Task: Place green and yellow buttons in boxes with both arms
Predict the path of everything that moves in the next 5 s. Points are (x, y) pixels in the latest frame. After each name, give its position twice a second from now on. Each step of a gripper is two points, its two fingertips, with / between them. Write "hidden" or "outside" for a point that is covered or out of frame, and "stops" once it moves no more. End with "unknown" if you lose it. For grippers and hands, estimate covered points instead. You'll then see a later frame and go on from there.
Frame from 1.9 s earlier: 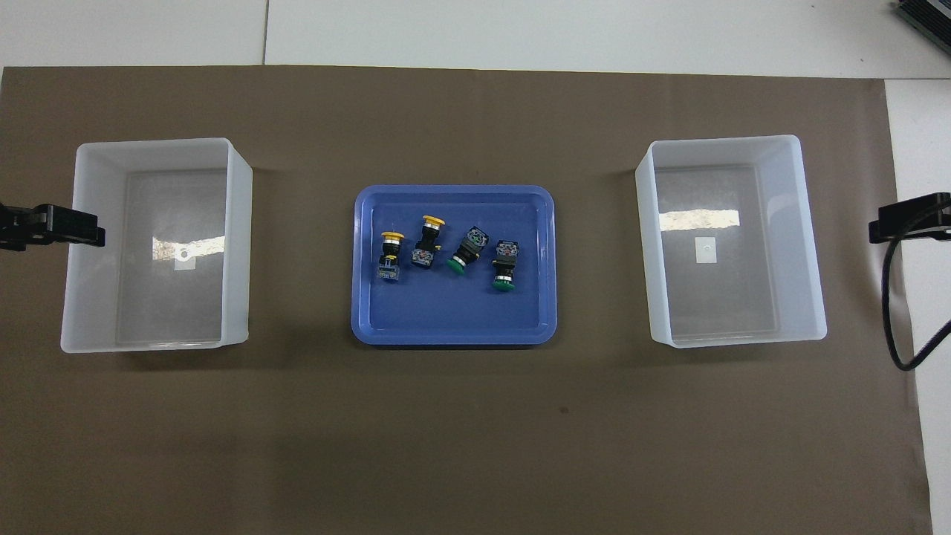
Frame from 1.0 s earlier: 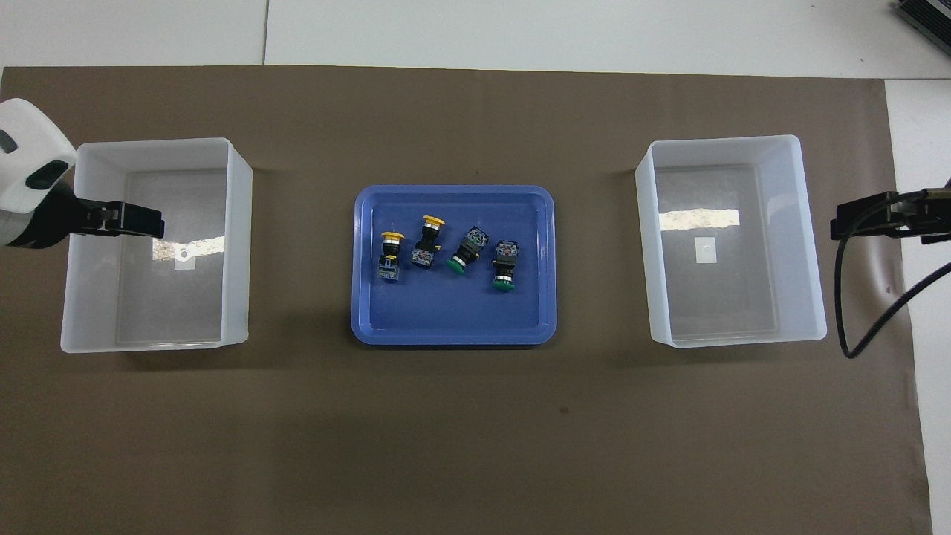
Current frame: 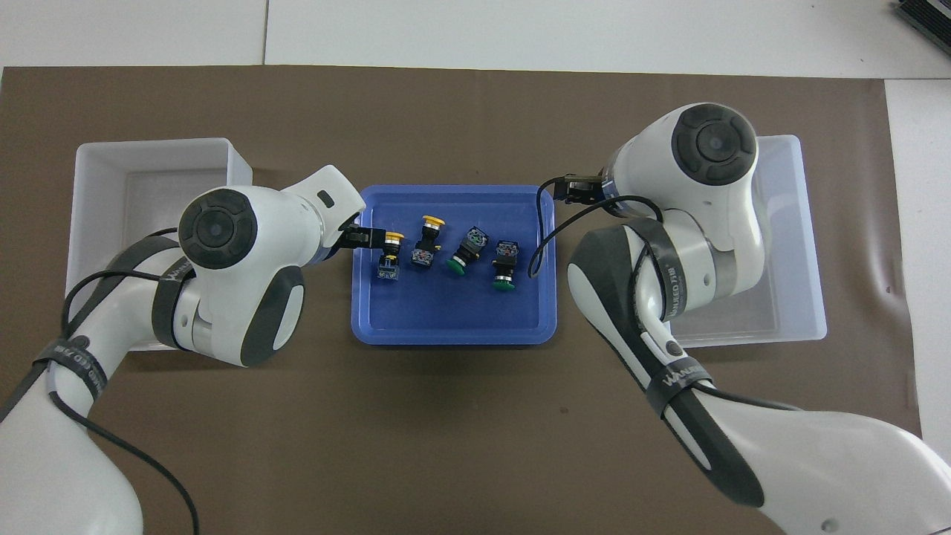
yellow push button: (389, 256) (389, 256) (389, 256) hidden (270, 192) (188, 175) (191, 184) (192, 183) (194, 184) hidden (195, 186)
green push button: (505, 266) (505, 266) (505, 266) (505, 266) (505, 266) (505, 258) (646, 216) (725, 200) (719, 214) hidden hidden
robot's left gripper: (370, 234)/(315, 229) (405, 242)/(362, 240) (406, 256)/(377, 255) (390, 251)/(372, 251) (286, 199)/(266, 201) (197, 180)/(177, 181) (190, 191)/(171, 190) (200, 187)/(181, 186) (183, 177)/(137, 173) (226, 188)/(166, 181) (359, 227)/(304, 215)
robot's right gripper: (628, 201)/(571, 196) (565, 240)/(512, 236) (545, 257)/(494, 254) (540, 271)/(491, 269) (534, 274)/(498, 273) (515, 268)/(497, 266) (649, 213)/(629, 212) (741, 211)/(723, 213) (740, 215)/(715, 218) (738, 196)/(684, 201) (632, 219)/(577, 207)

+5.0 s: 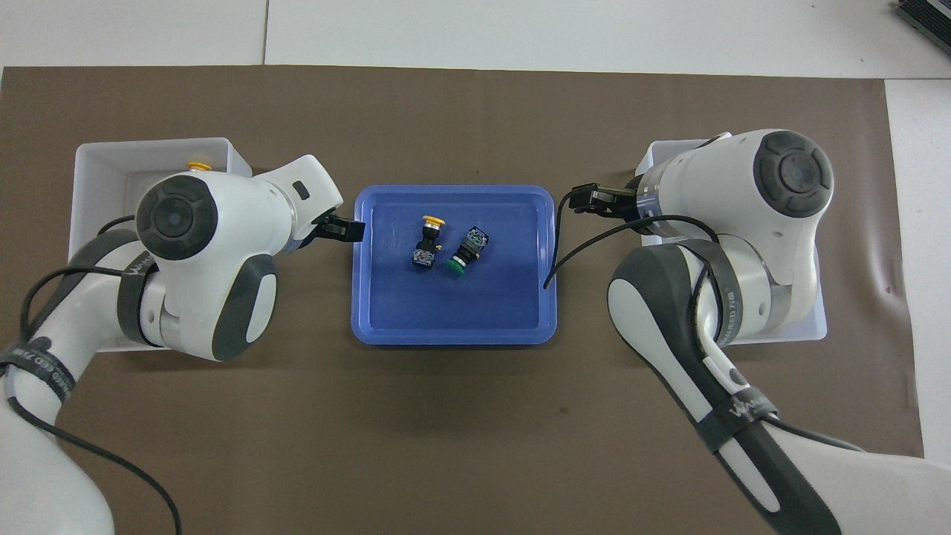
yellow push button: (428, 242) (428, 242) hidden (361, 208) (267, 181) (159, 167) (139, 174) (154, 186) stops
green push button: (468, 250) (468, 250) (468, 250) (468, 250) (468, 250) (467, 250) (507, 229) (632, 217) (701, 237) (696, 261) (687, 263)
robot's left gripper: (355, 225)/(300, 214) (437, 259)/(389, 243) (432, 252)/(407, 244) (397, 229)/(375, 224) (284, 190)/(259, 187) (160, 178)/(133, 176) (142, 185)/(116, 183) (165, 193)/(139, 191) (172, 184)/(115, 179) (144, 201)/(79, 193) (155, 230)/(83, 226)
robot's right gripper: (633, 219)/(578, 206) (617, 226)/(564, 213) (592, 226)/(539, 213) (560, 228)/(507, 217) (502, 241)/(452, 231) (485, 244)/(449, 237) (497, 226)/(473, 220) (661, 194)/(635, 196) (723, 226)/(700, 232) (721, 244)/(690, 251) (762, 212)/(704, 217)

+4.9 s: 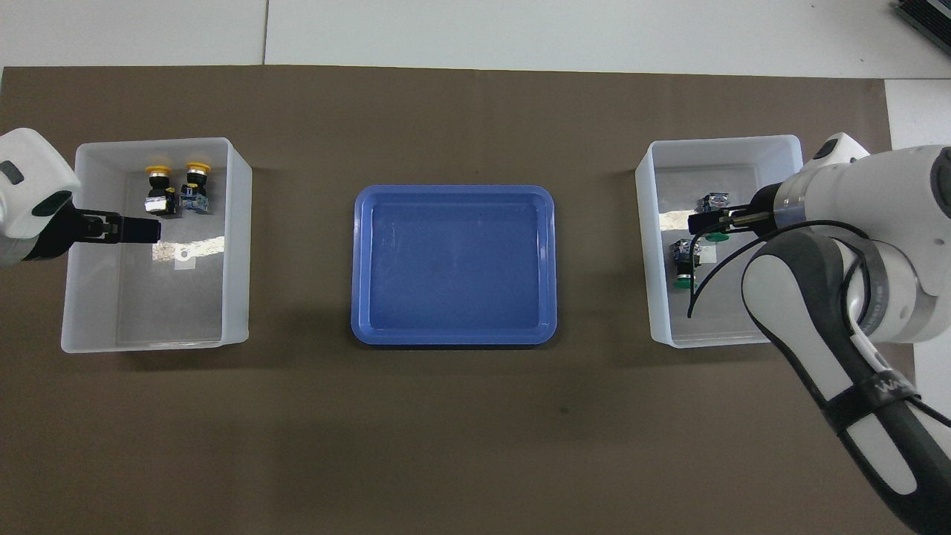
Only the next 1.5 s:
robot's left gripper: (153, 228)/(81, 223) (119, 228)/(40, 224) (92, 222)/(10, 221) (99, 253)/(18, 253)
robot's right gripper: (749, 216)/(695, 222) (833, 209)/(762, 207) outside/(881, 231) outside/(888, 233)

